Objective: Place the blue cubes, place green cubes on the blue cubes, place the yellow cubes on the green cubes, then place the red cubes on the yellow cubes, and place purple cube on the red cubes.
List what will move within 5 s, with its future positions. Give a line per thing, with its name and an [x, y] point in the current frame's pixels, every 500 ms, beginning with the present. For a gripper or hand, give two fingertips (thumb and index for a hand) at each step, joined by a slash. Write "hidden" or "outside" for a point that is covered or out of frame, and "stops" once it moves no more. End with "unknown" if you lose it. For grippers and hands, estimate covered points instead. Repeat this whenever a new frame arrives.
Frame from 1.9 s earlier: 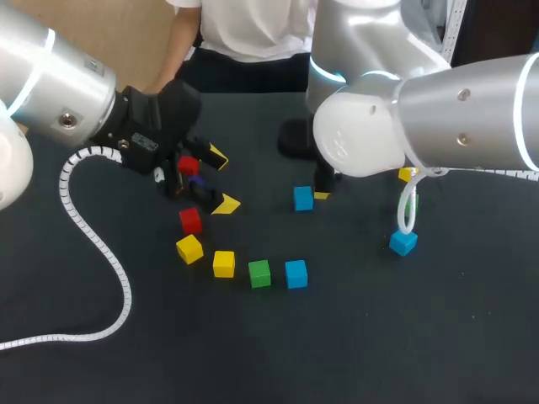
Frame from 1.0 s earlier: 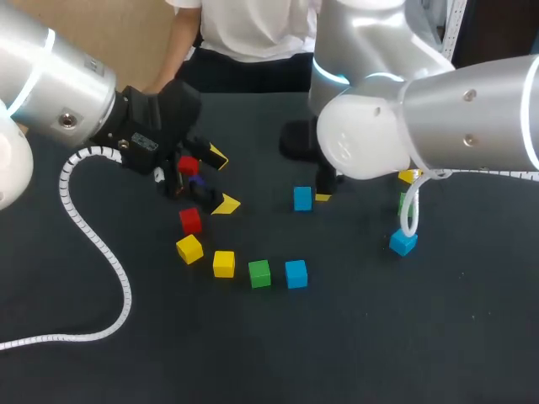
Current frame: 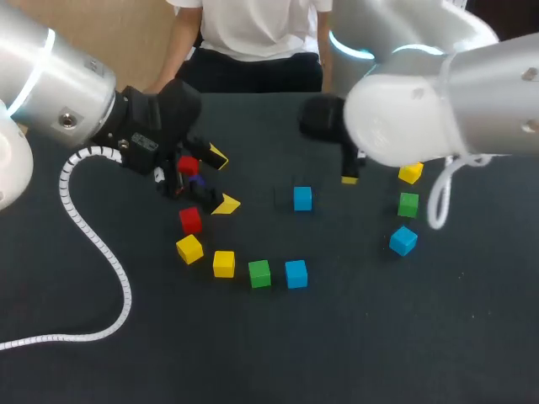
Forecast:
hand on the left: [157, 101]/[146, 106] [160, 93]/[151, 98] [164, 86]/[156, 89] [169, 83]/[162, 87] [176, 82]/[168, 86] [177, 82]/[168, 86] [156, 89]/[147, 85] [145, 93]/[136, 88] stops
robot's right gripper: [348, 181]/[348, 181] [383, 191]/[384, 186] [397, 210]/[408, 177] [407, 228]/[423, 189] [408, 248]/[425, 212] [408, 246]/[425, 209] [414, 255]/[438, 222] [413, 267]/[438, 236] [405, 265]/[425, 232] [396, 264]/[415, 232] [395, 263]/[415, 232]

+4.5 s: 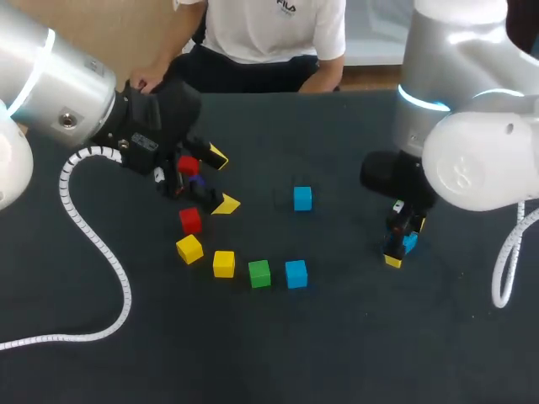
blue cube: [403, 241] [403, 242] [403, 243] [404, 244] [409, 245] [412, 241] [414, 236] [415, 236] [416, 239] [416, 241] [386, 226]
robot's right gripper: [396, 264]/[415, 232] [395, 263]/[415, 232] [398, 259]/[413, 235] [404, 252]/[411, 241] [415, 253]/[418, 241] [421, 244]/[421, 230] [422, 242]/[420, 227] [421, 249]/[416, 232] [423, 249]/[419, 232] [423, 249]/[419, 232] [393, 233]/[387, 216]

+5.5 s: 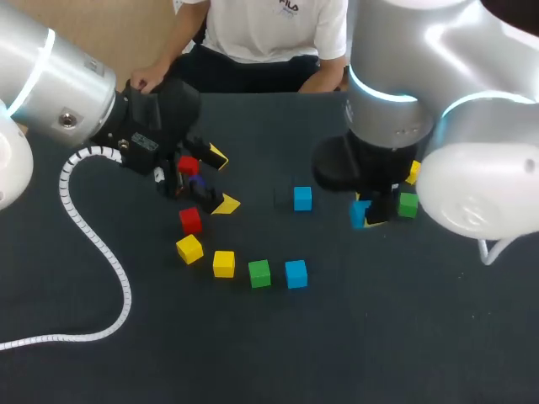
blue cube: [363, 215] [352, 210] [350, 204] [348, 201] [344, 200] [342, 200] [340, 205] [337, 210] [334, 205] stops
hand on the left: [145, 92]/[136, 88] [145, 92]/[136, 88] [145, 92]/[136, 88] [145, 92]/[136, 88] [145, 92]/[136, 88] [146, 92]/[137, 87] [152, 93]/[143, 88] [163, 89]/[153, 88] [160, 91]/[150, 86] [156, 89]/[146, 84] [152, 88]/[142, 83]
hand on the right: outside outside outside outside outside [256, 76]/[259, 87] [252, 70]/[254, 82] [245, 67]/[247, 77] [237, 71]/[238, 80] [246, 63]/[251, 69] [248, 59]/[252, 65]
robot's right gripper: [371, 222]/[365, 206] [359, 212]/[353, 197] [356, 213]/[350, 198] [358, 207]/[353, 193] [353, 205]/[347, 191] [350, 206]/[344, 192] [348, 212]/[343, 199] [343, 216]/[338, 203] [341, 212]/[336, 200] stops

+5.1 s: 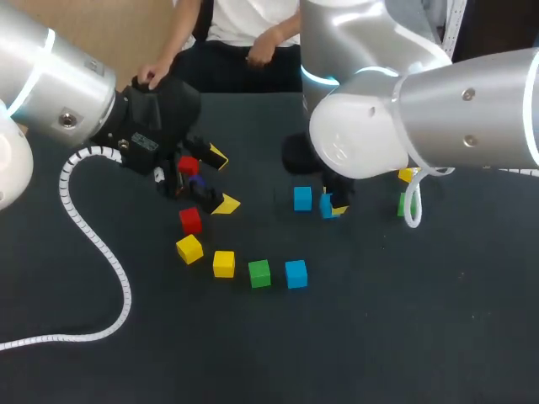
hand on the left: [151, 88]/[141, 82] [148, 86]/[139, 81] [147, 86]/[138, 81] [140, 88]/[131, 85] [135, 88]/[125, 85] stops
robot's right gripper: [337, 212]/[332, 200] [337, 209]/[332, 197] [336, 208]/[331, 197] [336, 208]/[332, 197] [335, 206]/[330, 195] [333, 205]/[329, 194] [333, 205]/[329, 194] [333, 204]/[328, 193] [332, 204]/[328, 193] [340, 211]/[328, 181] [357, 205]/[347, 172]

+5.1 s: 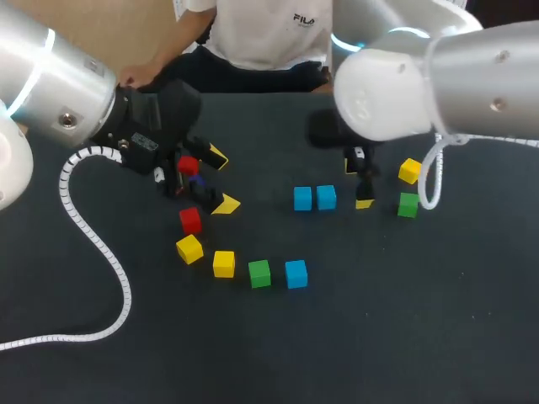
robot's right gripper: [362, 206]/[352, 173] [377, 211]/[367, 176] [394, 215]/[385, 177] [418, 224]/[408, 183] [430, 226]/[420, 181] [397, 201]/[389, 159] [389, 188]/[379, 149] [373, 186]/[367, 148] [373, 189]/[367, 152] [385, 187]/[379, 151] [402, 189]/[396, 152]

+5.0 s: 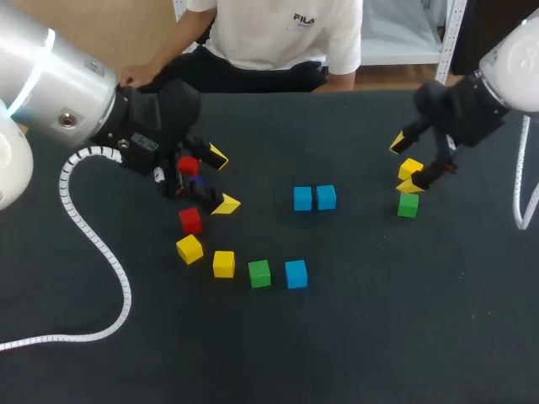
hand on the left: [133, 88]/[123, 85] [133, 88]/[123, 85] [133, 88]/[123, 85] outside outside outside outside outside outside outside [165, 49]/[155, 55]
hand on the right: outside outside outside outside outside outside [264, 95]/[273, 103] outside outside outside [214, 50]/[212, 58]
robot's left gripper: [223, 165]/[233, 205] [223, 165]/[233, 205] [223, 165]/[233, 205] [258, 185]/[269, 233] [276, 216]/[285, 260] [289, 242]/[300, 287] [297, 244]/[305, 288] [296, 245]/[304, 289] [296, 254]/[304, 299] [303, 257]/[313, 300] [295, 257]/[308, 300]

